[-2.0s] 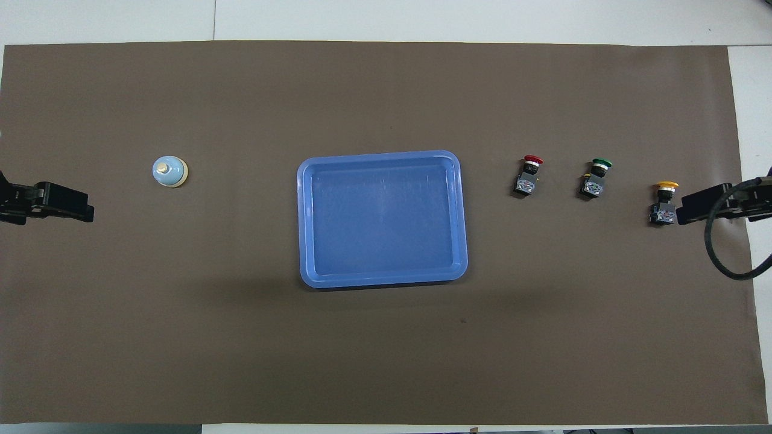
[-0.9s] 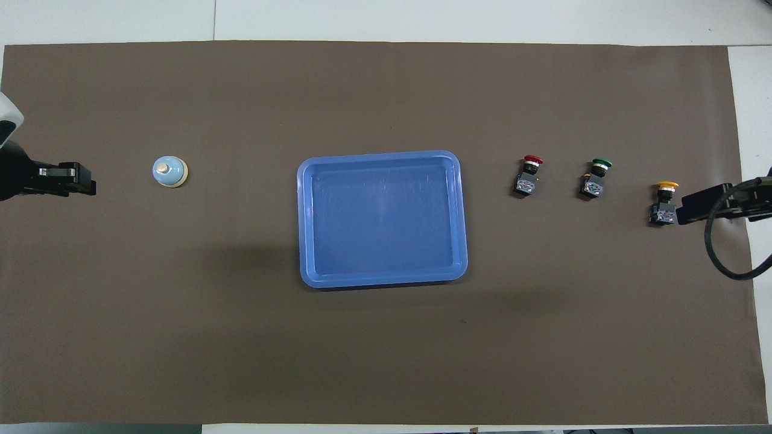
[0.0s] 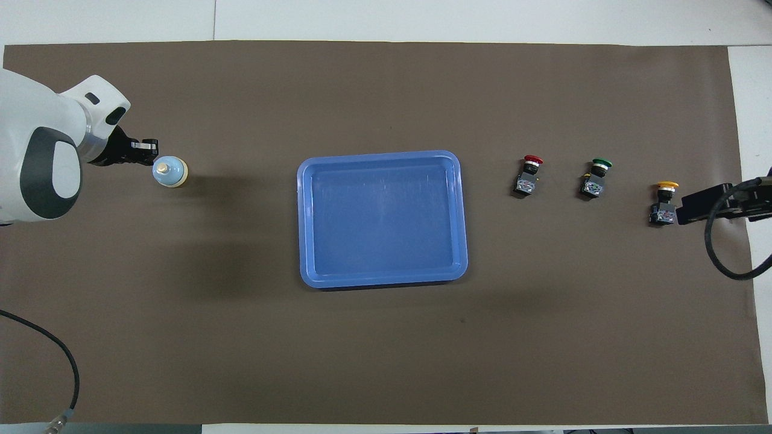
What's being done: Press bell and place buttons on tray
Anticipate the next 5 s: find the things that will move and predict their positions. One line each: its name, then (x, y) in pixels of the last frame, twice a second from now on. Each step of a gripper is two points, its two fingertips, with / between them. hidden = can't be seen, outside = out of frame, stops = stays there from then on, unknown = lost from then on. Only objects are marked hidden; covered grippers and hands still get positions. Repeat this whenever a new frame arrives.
robot's left gripper: (143, 157)/(143, 157) (157, 159)/(156, 159) (160, 158)/(160, 158) (134, 158)/(126, 159) (89, 182)/(30, 189) (84, 202)/(20, 209) (91, 209)/(29, 215) stops
robot's right gripper: (751, 213)/(684, 216) (751, 213)/(684, 216) (751, 213)/(684, 216) (751, 213)/(684, 216) (751, 213)/(684, 216) (751, 213)/(684, 216) (750, 214)/(684, 217) (716, 207)/(651, 208) (645, 202)/(588, 197) (567, 187)/(521, 175) (558, 193)/(515, 185)

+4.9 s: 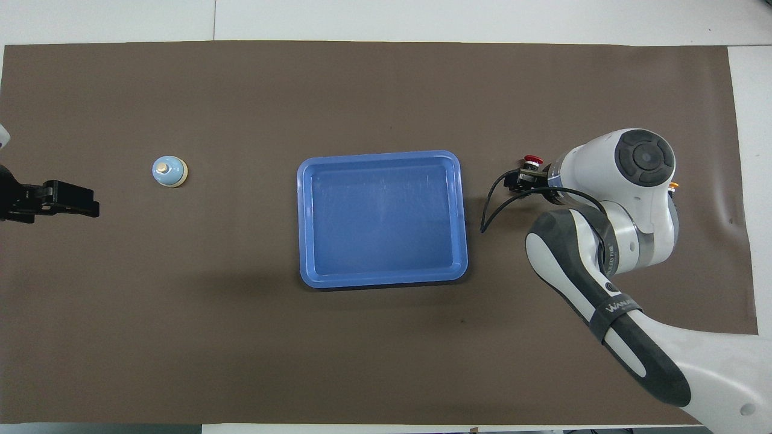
red-capped push button: (528, 176) (528, 176) (528, 176) (528, 176) (525, 175) (482, 172) (440, 196) (427, 215) (423, 221) stops
robot's right gripper: (556, 194)/(514, 185) (559, 169)/(516, 162) (545, 173)/(504, 165) (540, 175)/(507, 169) (532, 176)/(514, 172) (498, 170)/(477, 168) (448, 193)/(427, 193) (434, 213)/(414, 213) (437, 217)/(406, 218) (470, 200)/(425, 195) (583, 170)/(535, 161)

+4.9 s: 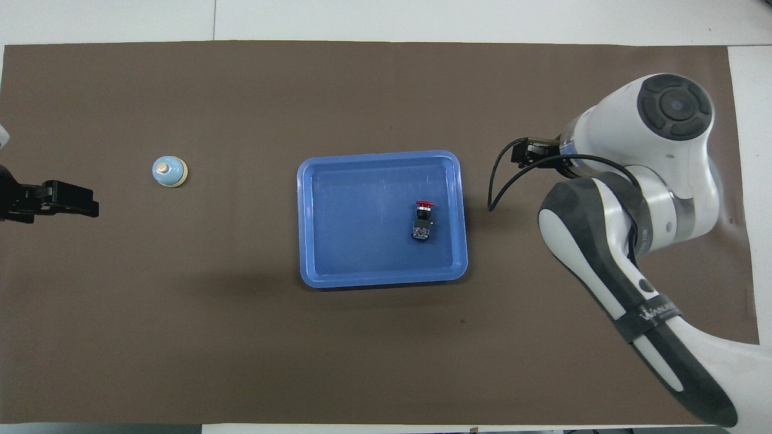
green-capped push button: hidden (596, 178) (596, 178) (596, 178) (595, 178) (576, 171) (476, 187) hidden hidden hidden (380, 224)
robot's right gripper: (572, 171)/(524, 162) (624, 181)/(579, 168) (615, 189)/(575, 175) (607, 188)/(576, 177) (599, 185)/(583, 179) (585, 176)/(567, 171) (493, 180)/(473, 176) (404, 213)/(384, 210) (386, 224)/(367, 222) (389, 229)/(368, 226) (419, 209)/(375, 196)

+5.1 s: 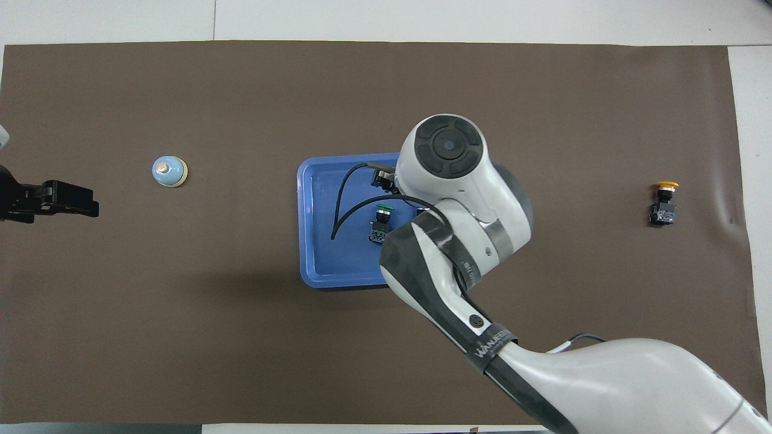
yellow-capped push button: (663, 203) hidden (663, 203) (663, 203) (663, 203) (663, 203) (660, 202) (613, 178) (509, 184) hidden hidden
robot's right gripper: (436, 200)/(391, 186) (572, 161)/(521, 150) (656, 165)/(606, 158) (690, 196)/(645, 187) (682, 202)/(641, 193) (671, 207)/(643, 201) (667, 209)/(648, 206) (630, 182)/(610, 181) (519, 179)/(496, 176) (410, 221)/(387, 221) (355, 242)/(334, 242)

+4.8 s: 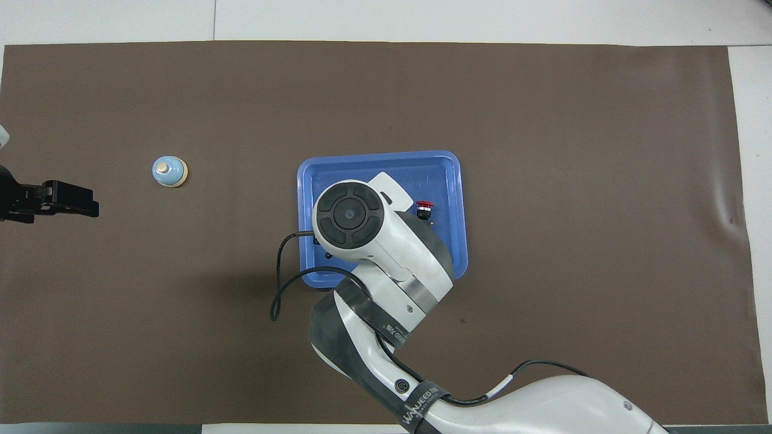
robot's right gripper: (369, 238)/(348, 238) (352, 242)/(332, 242) (351, 244)/(331, 244) (354, 247)/(328, 247) (366, 242)/(321, 236) (476, 192)/(422, 183) (597, 151)/(539, 152) (703, 162)/(639, 168) (766, 207)/(690, 212) (750, 209)/(681, 210) (746, 203)/(678, 204)

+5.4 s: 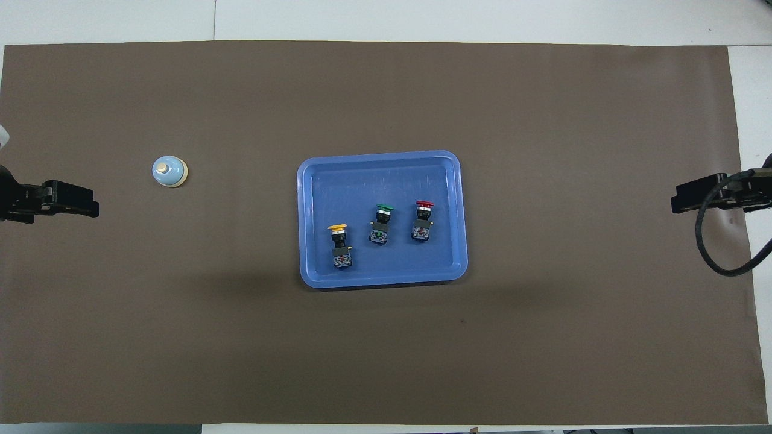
robot's left gripper: (86, 208)/(23, 215) (86, 208)/(23, 215) (86, 208)/(23, 215) (95, 201)/(43, 206) (136, 169)/(135, 169) (155, 161)/(155, 161) (153, 159)/(153, 159) (158, 158)/(158, 158) (135, 154)/(134, 154) (70, 170)/(38, 174) (67, 188)/(0, 194)

